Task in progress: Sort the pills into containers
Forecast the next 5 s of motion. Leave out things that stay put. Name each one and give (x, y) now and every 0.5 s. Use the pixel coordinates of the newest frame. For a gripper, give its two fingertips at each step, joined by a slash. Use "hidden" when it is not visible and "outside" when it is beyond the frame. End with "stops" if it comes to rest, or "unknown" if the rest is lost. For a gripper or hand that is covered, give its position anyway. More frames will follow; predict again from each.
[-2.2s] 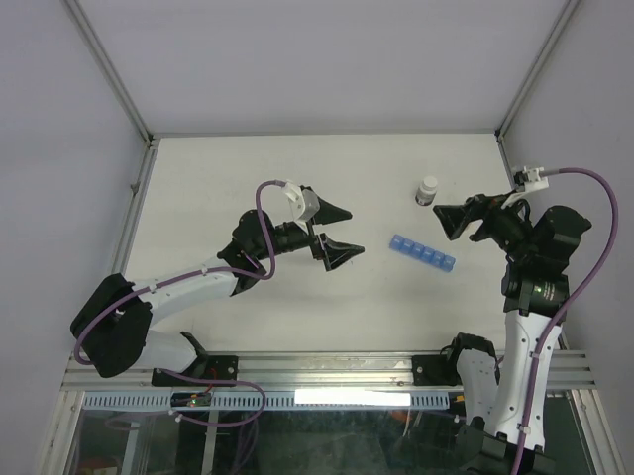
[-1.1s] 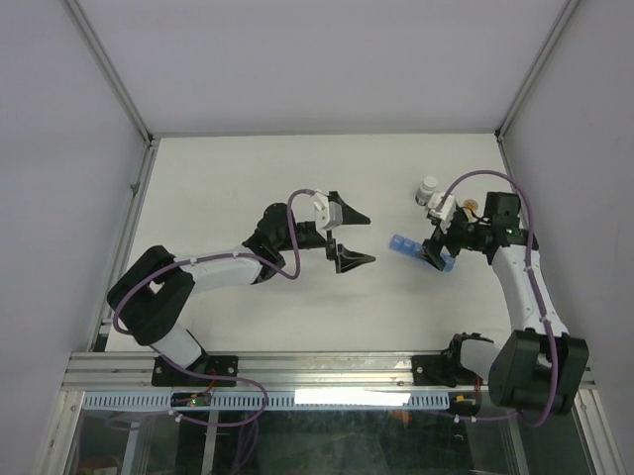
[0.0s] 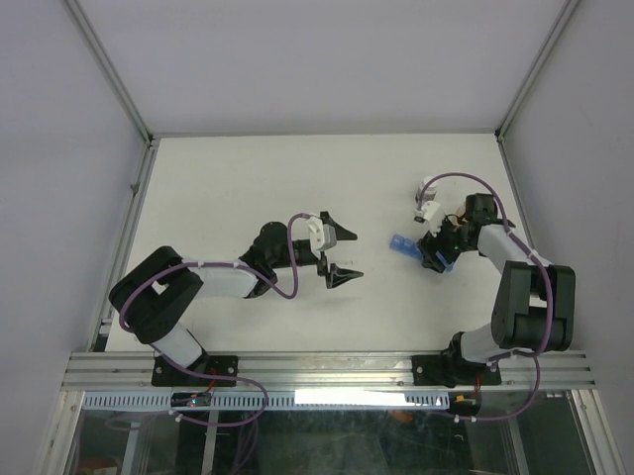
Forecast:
blue pill organizer: (422, 253) (418, 256) (406, 268) (395, 284) stops
robot's left gripper: (357, 237)/(363, 273) (356, 239)/(362, 275) (361, 249)/(363, 288) (368, 262)/(371, 300) (371, 263)/(378, 297) (376, 268)/(381, 296) (380, 278)/(382, 298) stops
robot's right gripper: (423, 264)/(435, 246) (420, 263)/(425, 252) (409, 275)/(411, 262) (401, 294)/(398, 274) (400, 294)/(397, 270) (401, 294)/(399, 270) (402, 293)/(400, 270) (402, 294)/(400, 270) (401, 296)/(400, 272) (398, 294)/(396, 275) (398, 294)/(396, 276)

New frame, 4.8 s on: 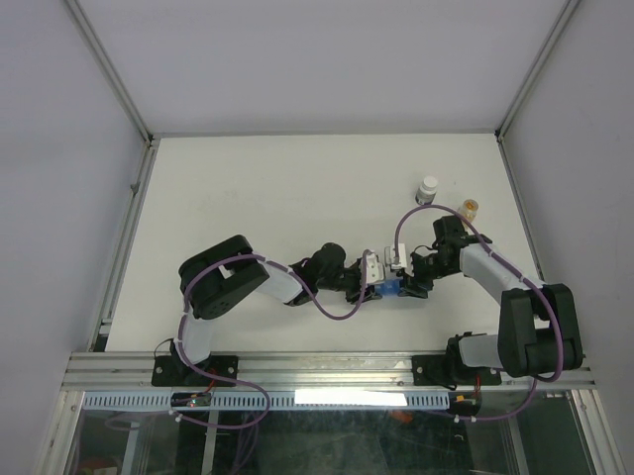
robot's left gripper: (380, 283)/(382, 296) (380, 283)/(381, 297) (379, 283)/(381, 297) (378, 284)/(379, 298) (378, 284)/(379, 298) (380, 284)/(381, 298) (379, 285)/(379, 299) (379, 289)/(380, 303) (379, 288)/(379, 302) (376, 280)/(379, 295) (371, 246)/(384, 280)
robot's right gripper: (398, 294)/(396, 276) (398, 294)/(396, 276) (398, 295)/(395, 276) (397, 297)/(395, 279) (397, 295)/(395, 282) (398, 294)/(396, 281) (397, 289)/(398, 275) (398, 271)/(402, 258) (394, 278)/(397, 266) (403, 251)/(411, 235) (410, 237)/(424, 222)

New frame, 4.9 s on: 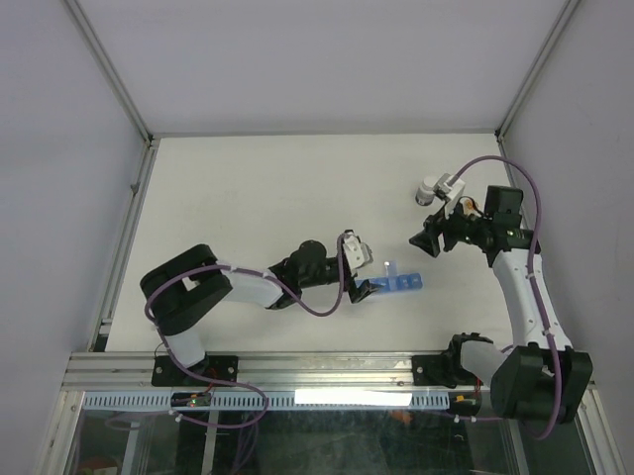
clear bottle of yellow pills: (467, 212) (465, 213) (464, 215) (464, 216) (464, 216) (459, 219) (420, 228) (399, 236) stops
robot's left gripper: (371, 252)/(382, 286) (360, 177)/(379, 194) (354, 178)/(375, 198) (352, 183)/(372, 204) (351, 184)/(371, 205) (351, 186)/(371, 208) (357, 202)/(369, 231) (365, 210)/(374, 244) (367, 217)/(375, 252) stops
robot's right gripper: (410, 239)/(423, 224) (438, 194)/(464, 185) (465, 191)/(491, 193) (463, 200)/(484, 202) (459, 203)/(476, 204) (461, 207)/(474, 207) (416, 219)/(425, 214) (393, 229)/(401, 221) (392, 232)/(405, 217) (389, 234)/(403, 219) (392, 236)/(401, 225)

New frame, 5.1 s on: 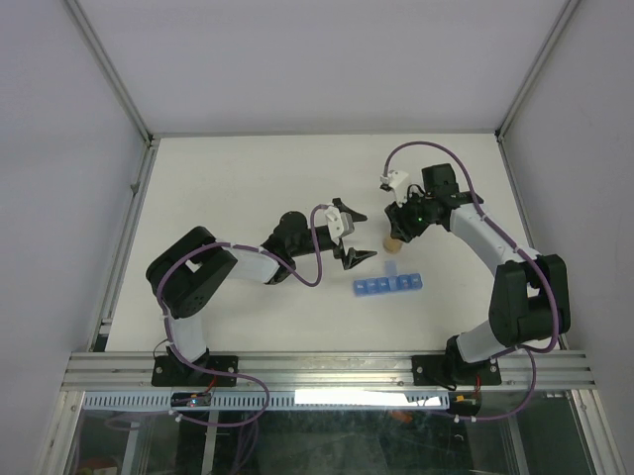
clear bottle of yellow pills: (395, 238) (391, 239) (381, 236) (376, 233) (376, 235) (378, 243) (379, 249) stops
robot's left gripper: (366, 218)/(376, 252) (366, 220)/(376, 254) (368, 216)/(380, 250) (375, 220)/(384, 246) (379, 238)/(382, 255) (384, 253)/(384, 270) (380, 246)/(382, 263) (379, 244)/(382, 260) (379, 243)/(382, 260) (379, 247)/(381, 263) (378, 250)/(379, 266)
robot's right gripper: (393, 235)/(400, 226) (394, 232)/(401, 224) (386, 233)/(391, 224) (382, 233)/(386, 224) (386, 246)/(388, 235) (394, 269)/(395, 242) (393, 245)/(403, 221) (382, 247)/(393, 231) (383, 245)/(389, 237) (384, 250)/(386, 239) (385, 261)/(382, 237)

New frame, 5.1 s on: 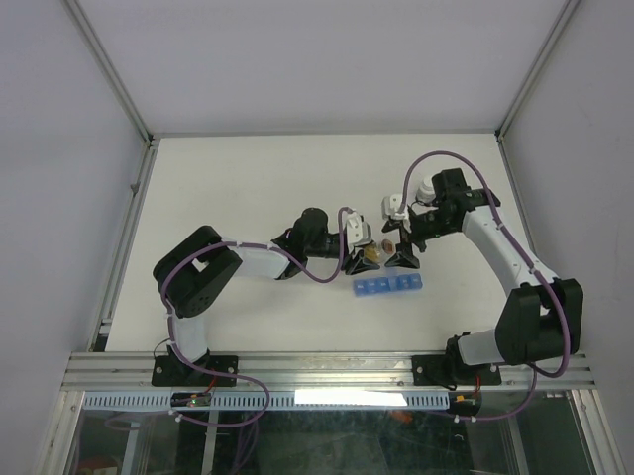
robot's right gripper: (385, 264)/(383, 233) (397, 241)/(406, 219) (382, 244)/(395, 227) (380, 246)/(388, 236) (382, 255)/(384, 244) (383, 266)/(382, 238) (392, 247)/(401, 222) (380, 244)/(394, 229) (381, 242)/(388, 235) (385, 253)/(386, 242) (388, 263)/(387, 229)

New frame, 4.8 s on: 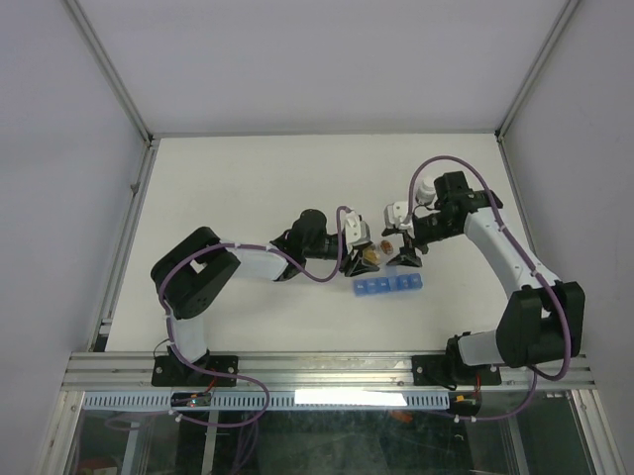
robot's right gripper: (386, 264)/(382, 237) (391, 254)/(398, 225) (379, 252)/(388, 235) (383, 246)/(386, 241) (388, 260)/(385, 247) (397, 264)/(402, 228) (384, 262)/(394, 240) (382, 255)/(391, 241) (384, 253)/(388, 243) (389, 254)/(389, 240) (391, 257)/(389, 242)

